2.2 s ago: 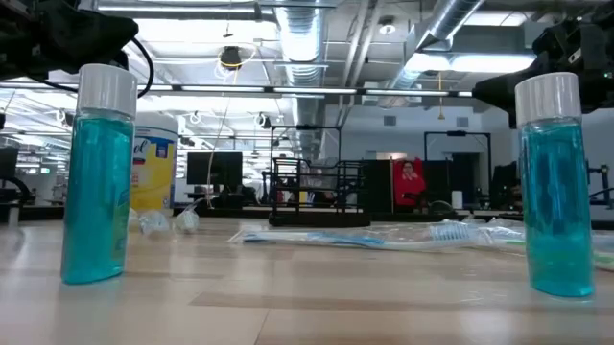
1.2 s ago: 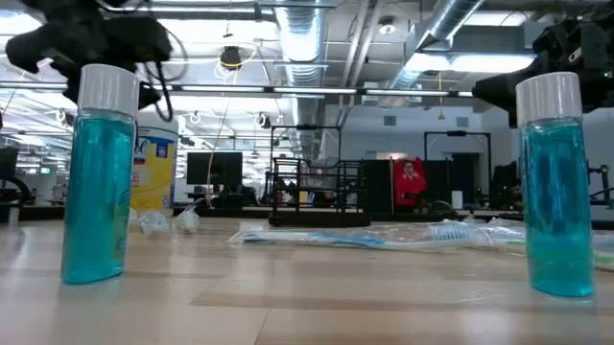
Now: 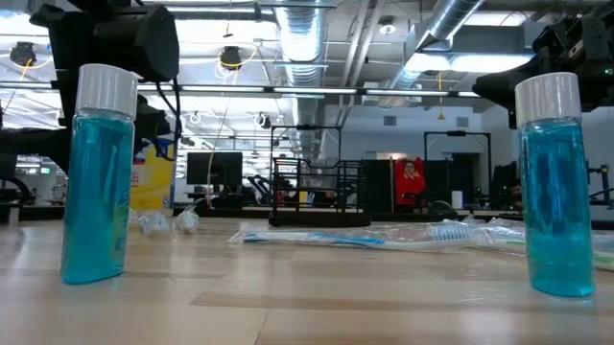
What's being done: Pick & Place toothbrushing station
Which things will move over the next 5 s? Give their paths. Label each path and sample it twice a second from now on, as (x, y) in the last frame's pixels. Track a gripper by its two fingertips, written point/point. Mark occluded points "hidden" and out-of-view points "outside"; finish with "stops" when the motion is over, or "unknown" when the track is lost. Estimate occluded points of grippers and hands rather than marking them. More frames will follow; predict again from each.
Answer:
pink toothbrush in plastic wrapper: (111, 222) (111, 222) (111, 222) (137, 191) (164, 159) (194, 132) (230, 111) (266, 90) (280, 99) (292, 107) (292, 116)
robot's left gripper: (120, 195)/(97, 203) (124, 214)/(99, 224) (121, 217)/(101, 225) (120, 214)/(112, 218) (141, 176)/(141, 176) (210, 101)/(210, 101) (246, 68)/(246, 68) (267, 71)/(267, 71) (294, 81)/(294, 81) (294, 88)/(294, 88) (295, 98)/(295, 98)

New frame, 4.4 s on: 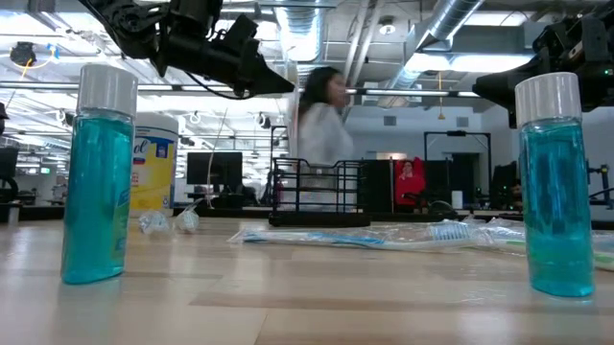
pink toothbrush in plastic wrapper: (292, 106) (292, 114) (294, 133) (290, 154) (287, 162) (289, 161) (294, 160) stops
robot's left gripper: (294, 88)/(294, 88) (294, 94)/(294, 94) (297, 117)/(297, 117) (294, 132)/(294, 132) (290, 137)/(290, 137) (288, 138)/(291, 137) (283, 135)/(287, 134) (261, 132)/(261, 129) (238, 132)/(232, 127) (192, 167)/(182, 164) (168, 205)/(154, 204)

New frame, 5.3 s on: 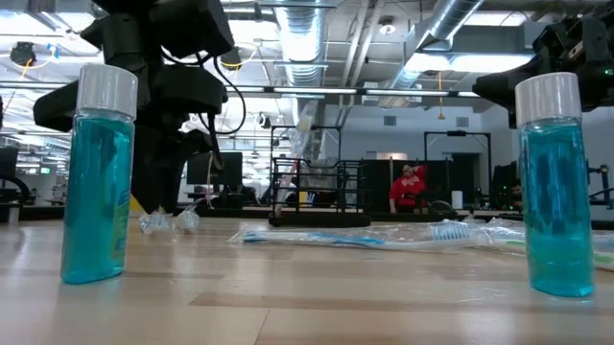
blue toothbrush in plastic wrapper: (153, 222) (151, 223) (148, 223) (144, 222) (149, 215) (193, 175) (247, 124) (301, 72) (330, 82) (335, 84) (336, 83)
robot's left gripper: (169, 212)/(154, 212) (160, 214)/(144, 215) (153, 225)/(135, 227) (147, 225)/(146, 225) (151, 219)/(151, 219) (214, 136)/(214, 136) (282, 49)/(282, 49) (309, 29)/(309, 29) (339, 42)/(339, 42) stops
robot's right gripper: (475, 86)/(472, 91) (475, 86)/(472, 91) (475, 86)/(472, 91) (475, 86)/(472, 91) (475, 86)/(472, 91) (475, 85)/(472, 90) (477, 70)/(474, 75) (476, 46)/(472, 52) (430, 44)/(428, 49) (378, 40)/(377, 45) (355, 33)/(354, 42)

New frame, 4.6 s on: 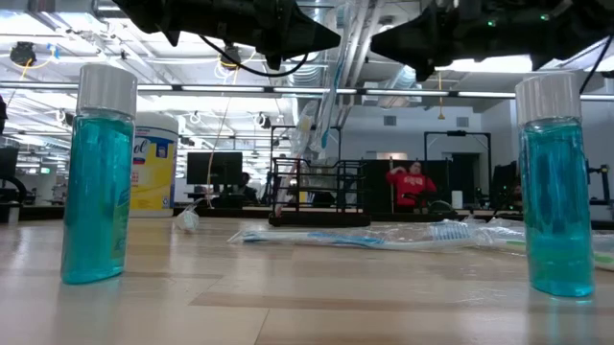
blue toothbrush in plastic wrapper: (335, 84) (336, 82) (337, 80) (339, 78) (341, 80) (342, 85) (342, 86) (342, 84) (342, 83) (343, 88) (348, 97)
robot's left gripper: (339, 41)/(339, 41) (339, 39)/(339, 39) (340, 35)/(340, 35) (340, 29)/(340, 29) (345, 30)/(345, 30) (348, 39)/(348, 39) (348, 39)/(348, 39) (348, 39)/(348, 39) (348, 39)/(348, 39) (327, 28)/(328, 27) (326, 21)/(327, 20)
robot's right gripper: (370, 41)/(369, 46) (355, 29)/(353, 40) (355, 23)/(353, 35) (354, 18)/(353, 28) (347, 20)/(346, 30) (334, 24)/(335, 33) (338, 19)/(337, 28) (342, 4)/(341, 12) (342, 9)/(342, 11) (341, 25)/(341, 26) (343, 49)/(343, 50)

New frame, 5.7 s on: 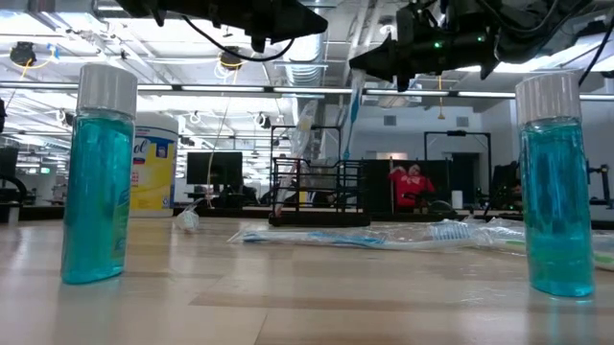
blue toothbrush in plastic wrapper: (354, 110) (358, 119) (355, 131) (351, 146) (354, 152) (357, 159) stops
robot's left gripper: (326, 26)/(326, 25) (326, 28)/(326, 27) (325, 29)/(326, 28) (325, 31)/(326, 30) (317, 55)/(318, 54) stops
robot's right gripper: (350, 62)/(350, 63) (351, 73)/(351, 74) (347, 89)/(347, 90) (336, 110)/(337, 113) (336, 112)/(339, 118) (341, 99)/(345, 108) (357, 82)/(360, 92) (378, 94)/(380, 102) (411, 135)/(413, 143) (450, 169)/(452, 173) (470, 187)/(473, 190)

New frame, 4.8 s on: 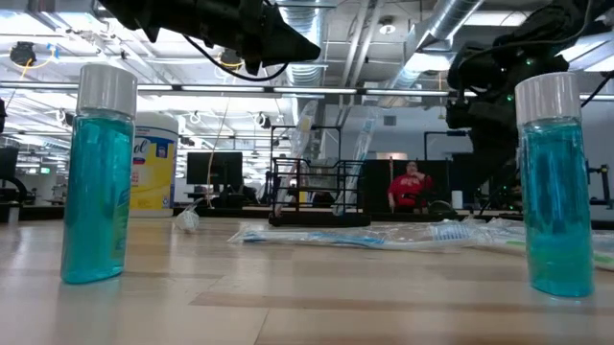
white toothbrush in plastic wrapper: (499, 227) (499, 227) (499, 227) (499, 227) (499, 227) (499, 227) (499, 227) (489, 226) (472, 218) (455, 196) (443, 179)
robot's right gripper: (468, 186)/(471, 189) (470, 187)/(473, 191) (482, 209)/(482, 211) (502, 209)/(499, 210) (500, 216)/(494, 216) (499, 219)/(491, 219) (506, 224)/(498, 224) (509, 226)/(508, 226) (507, 214)/(507, 214) (468, 167)/(468, 167) (434, 119)/(434, 119)

